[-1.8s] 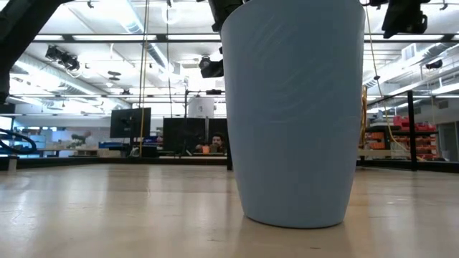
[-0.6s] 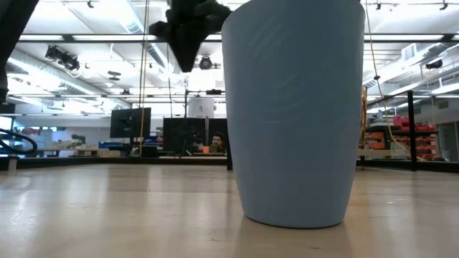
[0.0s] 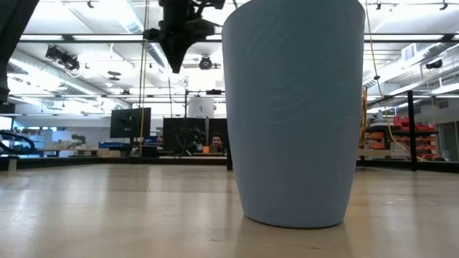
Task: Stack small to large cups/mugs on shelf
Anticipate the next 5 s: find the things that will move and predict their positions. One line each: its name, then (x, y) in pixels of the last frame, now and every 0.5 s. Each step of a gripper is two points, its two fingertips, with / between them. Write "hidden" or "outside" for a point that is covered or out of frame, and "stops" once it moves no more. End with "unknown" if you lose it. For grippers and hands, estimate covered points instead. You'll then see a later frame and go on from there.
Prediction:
robot's left gripper: (175, 73)/(176, 73) (165, 54)/(167, 53) (122, 82)/(124, 82) (109, 94)/(111, 94) (117, 93)/(119, 93) (122, 92)/(124, 92) (136, 90)/(138, 89) (140, 89)/(142, 89) (149, 86)/(150, 86) stops
robot's right gripper: (293, 65)/(298, 72) (292, 76)/(296, 82) (289, 83)/(294, 88) (284, 99)/(289, 104) (283, 109)/(287, 111) (286, 95)/(287, 95) (294, 54)/(294, 54) (309, 77)/(309, 77) (302, 93)/(302, 93) (309, 97)/(309, 97) (313, 104)/(313, 104)

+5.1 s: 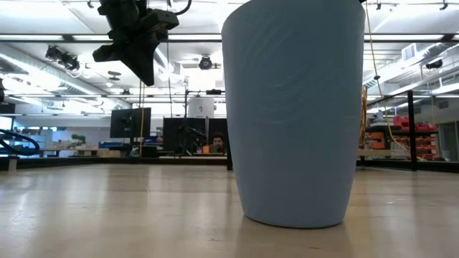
robot's right gripper: (313, 103)/(313, 103) (313, 104)/(313, 104) (312, 103)/(314, 104) (310, 103)/(312, 103) (308, 103)/(310, 103) (307, 102)/(310, 103) (306, 102)/(310, 103) (301, 92)/(305, 93) (304, 41)/(308, 44) outside outside

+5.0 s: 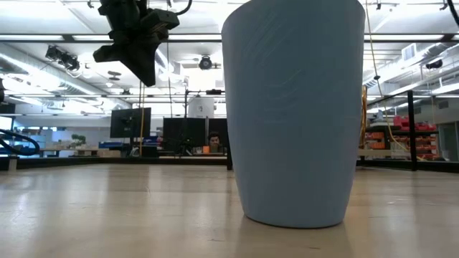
light blue plastic cup: (294, 111) (302, 120) (310, 128) (312, 136) (287, 142) (262, 148) (248, 152) (248, 154) (249, 155) (243, 155) (227, 153)
robot's left gripper: (151, 86)/(154, 85) (150, 87)/(153, 86) (150, 87)/(153, 86) (150, 87)/(153, 86) (145, 84)/(148, 81) (155, 58)/(158, 48) (108, 22)/(112, 1) (115, 52)/(120, 21) (155, 84)/(161, 56) (172, 92)/(179, 65) (144, 96)/(149, 68)
robot's right gripper: outside (296, 11)/(288, 27) (283, 46)/(276, 59) (280, 45)/(274, 59) (289, 53)/(279, 67) (284, 47)/(274, 63) (325, 104)/(310, 119) outside/(457, 164) outside (303, 112)/(295, 132) outside/(391, 52)

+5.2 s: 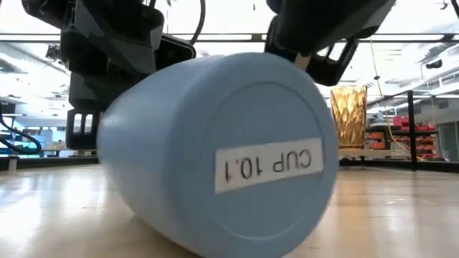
light blue plastic cup: (221, 152) (205, 154) (181, 145) (178, 126) (181, 104) (168, 102) (144, 123) (154, 136) (186, 138) (223, 139) (244, 140)
robot's left gripper: (135, 113)/(140, 85) (148, 95)/(152, 65) (163, 74)/(165, 54) (198, 52)/(199, 47) (220, 49)/(220, 49) (176, 80)/(176, 79) (150, 106)/(150, 106) (157, 123)/(157, 123) (202, 112)/(202, 112) (238, 112)/(238, 111) (256, 123)/(256, 123)
robot's right gripper: outside/(279, 26) (347, 150)/(340, 163) (270, 151)/(270, 161) (296, 178)/(295, 183) (296, 40)/(296, 46) (296, 40)/(297, 44) (290, 44)/(291, 47) (289, 44)/(290, 48) (292, 48)/(293, 52) (368, 20)/(368, 21) (395, 14)/(394, 15)

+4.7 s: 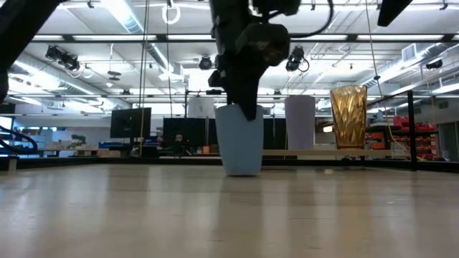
light blue plastic cup: (240, 139) (247, 140) (249, 140) (251, 140) stops
robot's left gripper: (249, 119)/(249, 119) (256, 123)/(256, 123) (258, 124)/(262, 122) (266, 110)/(273, 106) (238, 73)/(243, 69) (221, 67)/(226, 64) (217, 82)/(222, 81) (211, 86)/(214, 86) (208, 42)/(211, 40) (200, 33)/(203, 32) outside
robot's right gripper: (390, 17)/(389, 18) (392, 14)/(392, 15) (388, 14)/(388, 15) (386, 14)/(386, 16) (383, 15)/(382, 16) (327, 11)/(328, 12) (323, 7)/(323, 8) (320, 11)/(321, 12) (312, 20)/(313, 21) (308, 17)/(309, 18) (306, 15)/(307, 16)

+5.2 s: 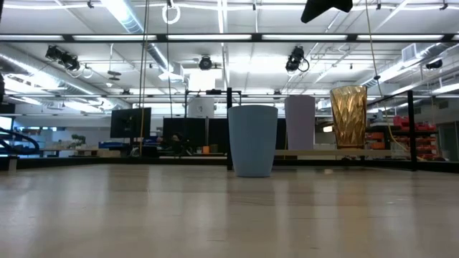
robot's right gripper: (306, 15)/(306, 16) (306, 15)/(306, 16) (308, 10)/(308, 11) (325, 19)/(325, 20) (334, 8)/(334, 9) (331, 7)/(332, 8) (337, 6)/(337, 7) (337, 5)/(338, 6) (340, 5)/(341, 6) (338, 2)/(338, 4) (346, 3)/(346, 4)

